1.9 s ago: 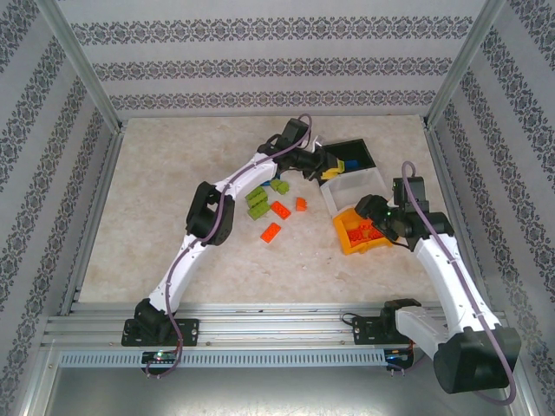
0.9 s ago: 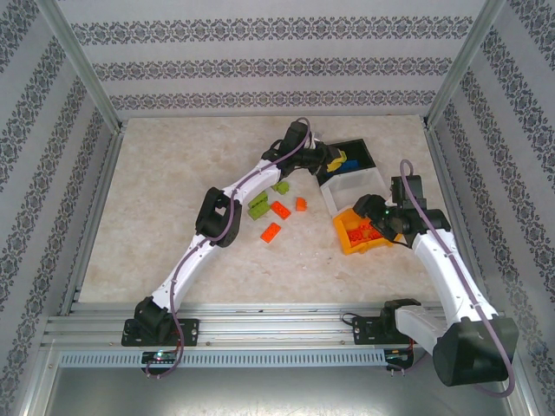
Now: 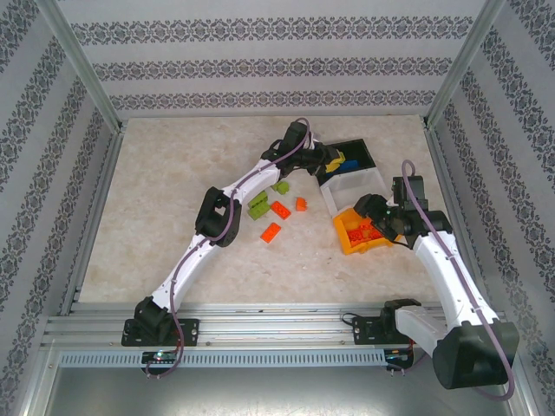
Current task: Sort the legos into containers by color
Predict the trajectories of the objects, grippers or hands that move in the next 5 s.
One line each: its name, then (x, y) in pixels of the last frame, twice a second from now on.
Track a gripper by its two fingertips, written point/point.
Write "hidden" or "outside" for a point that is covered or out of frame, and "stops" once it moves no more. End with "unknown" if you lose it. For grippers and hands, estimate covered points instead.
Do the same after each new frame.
black bin: (344, 162) (344, 162) (342, 169) (339, 175) (340, 184) (341, 192) (342, 201) stops
white bin: (356, 192) (356, 192) (356, 199) (357, 206) (361, 214) (364, 222) (368, 230) stops
orange bin: (367, 227) (367, 227) (373, 234) (379, 241) (385, 248) (391, 256) (397, 263) stops
small green lego brick: (340, 158) (337, 165) hidden hidden hidden hidden hidden hidden (371, 231) (371, 231) hidden
robot's left gripper: (336, 163)/(339, 158) (335, 170)/(338, 166) (333, 185)/(336, 183) (322, 171)/(325, 169) (330, 189)/(334, 188) (335, 211)/(339, 210) (339, 194)/(344, 194) (354, 213)/(358, 212) (355, 218)/(367, 215) (279, 196)/(294, 192) (216, 215)/(230, 207)
robot's right gripper: (359, 208)/(374, 222) (362, 208)/(377, 222) (364, 204)/(380, 218) (363, 194)/(379, 208) (361, 193)/(378, 206) (360, 196)/(375, 209) (380, 207)/(398, 222) (385, 207)/(404, 222) (386, 213)/(404, 228) (338, 214)/(357, 223) (271, 214)/(289, 207)

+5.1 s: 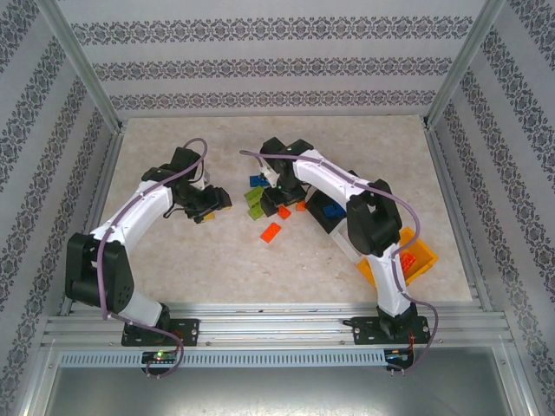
long orange lego brick: (280, 210) (280, 210) (280, 210) (306, 204) (383, 254) (395, 261) stops
long orange lego brick: (271, 232) (271, 232) (271, 232) (271, 232) (271, 232) (271, 232) (271, 232) (285, 226) (310, 216) (334, 206) (374, 234)
robot's left gripper: (214, 215)/(228, 207) (212, 214)/(226, 206) (210, 215)/(224, 206) (217, 208)/(231, 199) (250, 207)/(265, 201) (251, 205)/(267, 201) (266, 228)/(281, 233) (263, 235)/(275, 242) (267, 237)/(274, 241) (326, 213)/(332, 213) (368, 240)/(374, 239)
robot's right gripper: (272, 213)/(289, 206) (272, 215)/(288, 207) (277, 214)/(285, 209) (292, 199)/(301, 196) (396, 251)/(407, 257) (396, 258)/(410, 270) (395, 235)/(412, 252) (394, 228)/(411, 245) (393, 221)/(411, 238) (391, 176)/(403, 194) (353, 152)/(364, 165)

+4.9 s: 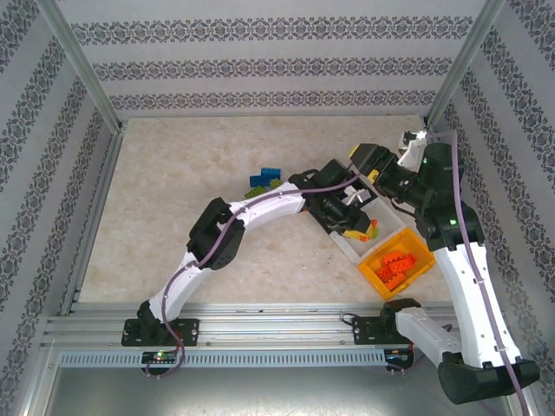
long orange lego brick: (369, 231) (393, 250) (406, 253) (402, 250) (401, 250) (401, 250) (401, 250) (405, 252) (410, 256) stops
robot's left gripper: (363, 236)/(369, 234) (386, 255)/(398, 252) (374, 246)/(389, 242) (309, 214)/(325, 206) (274, 211)/(289, 201) (244, 199)/(258, 188) (234, 204)/(249, 193) (230, 211)/(245, 200) (229, 215)/(244, 204) (229, 212)/(245, 201) (250, 203)/(269, 196)
robot's right gripper: (352, 151)/(363, 165) (358, 158)/(369, 171) (359, 166)/(371, 179) (332, 147)/(344, 162) (356, 170)/(370, 188) (297, 171)/(318, 171) (283, 192)/(300, 187) (284, 203)/(300, 195) (290, 211)/(300, 204) (292, 196)/(301, 193) (381, 240)/(391, 246)

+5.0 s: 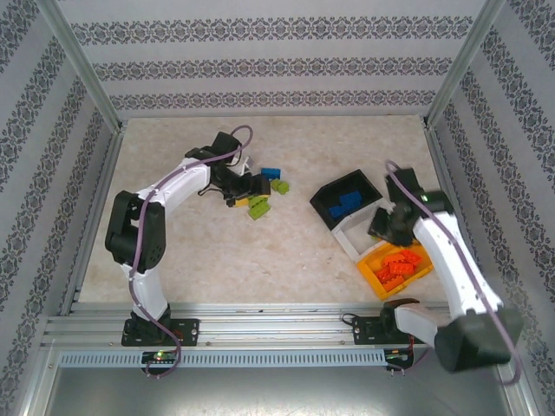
long green lego brick: (258, 210) (258, 210) (258, 210) (258, 210) (258, 210) (258, 210) (259, 209) (259, 208) (259, 208) (258, 208) (249, 215)
robot's left gripper: (249, 202)/(268, 196) (247, 211)/(270, 205) (241, 212)/(267, 208) (246, 218)/(273, 212) (247, 223)/(272, 210) (251, 220)/(269, 209) (247, 223)/(263, 215) (247, 217)/(269, 207) (248, 213)/(269, 201) (247, 214)/(268, 204) (239, 220)/(257, 212)
robot's right gripper: (374, 233)/(385, 237) (397, 251)/(408, 264) (396, 223)/(414, 240) (380, 215)/(397, 231) (371, 211)/(388, 226) (370, 214)/(387, 229) (369, 215)/(386, 230) (352, 211)/(369, 223) (348, 210)/(366, 222) (343, 209)/(359, 221) (343, 207)/(360, 220)

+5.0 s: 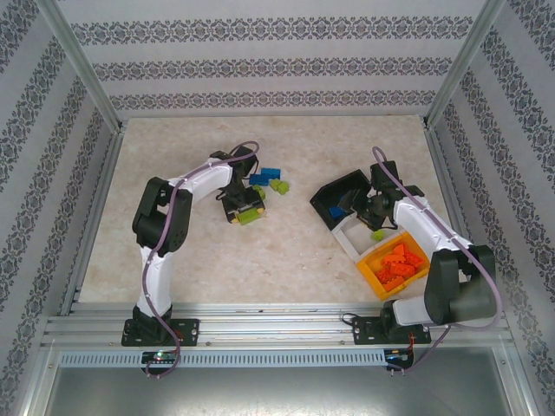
small green lego brick: (377, 234) (377, 234) (380, 234) (387, 233) (393, 232) hidden (393, 232) (393, 232) (393, 232) (393, 232) hidden
long green lego brick: (248, 216) (302, 207) (341, 209) (357, 225) (370, 238) (370, 238) hidden hidden (370, 238) stops
small green lego brick: (284, 188) (284, 188) (284, 188) hidden hidden (284, 188) (284, 188) (285, 189) (347, 200) (362, 240) (362, 249)
robot's left gripper: (239, 220)/(257, 213) (280, 207)/(298, 200) (350, 210)/(367, 205) (355, 214)/(378, 207) (268, 209)/(292, 196) (211, 214)/(233, 196) (199, 221)/(222, 202) (198, 226)/(221, 207) (210, 216)/(234, 198) (230, 207)/(254, 192) (214, 213)/(237, 197)
robot's right gripper: (343, 208)/(360, 220) (362, 201)/(380, 215) (375, 181)/(391, 194) (376, 191)/(392, 204) (339, 186)/(356, 199) (281, 187)/(301, 184) (276, 192)/(294, 187) (280, 190)/(287, 188) (331, 188)/(341, 188) (361, 218)/(382, 222) (283, 180)/(302, 178)

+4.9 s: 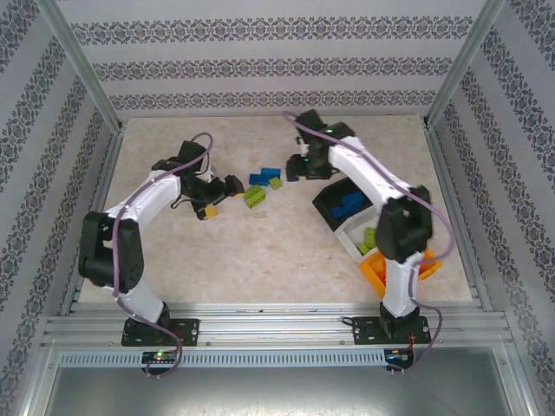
small green lego brick: (275, 184) (275, 184) (281, 186) (321, 197) (374, 223) (373, 241) hidden hidden hidden hidden hidden
long green lego brick: (256, 199) (256, 199) (256, 199) (257, 199) (257, 199) (258, 200) (261, 200) (265, 201) (272, 201) stops
robot's left gripper: (218, 212)/(241, 196) (205, 225)/(229, 209) (200, 232)/(224, 214) (208, 223)/(233, 207) (245, 209)/(269, 196) (225, 208)/(249, 194) (189, 221)/(211, 202) stops
robot's right gripper: (295, 177)/(315, 177) (267, 187)/(284, 181) (274, 186)/(282, 184) (306, 177)/(314, 176) (372, 229)/(384, 233) (317, 172)/(335, 174) (251, 200)/(271, 196) (259, 200)/(270, 201) (278, 199)/(285, 200) (266, 191)/(288, 196) (274, 196)/(280, 197)

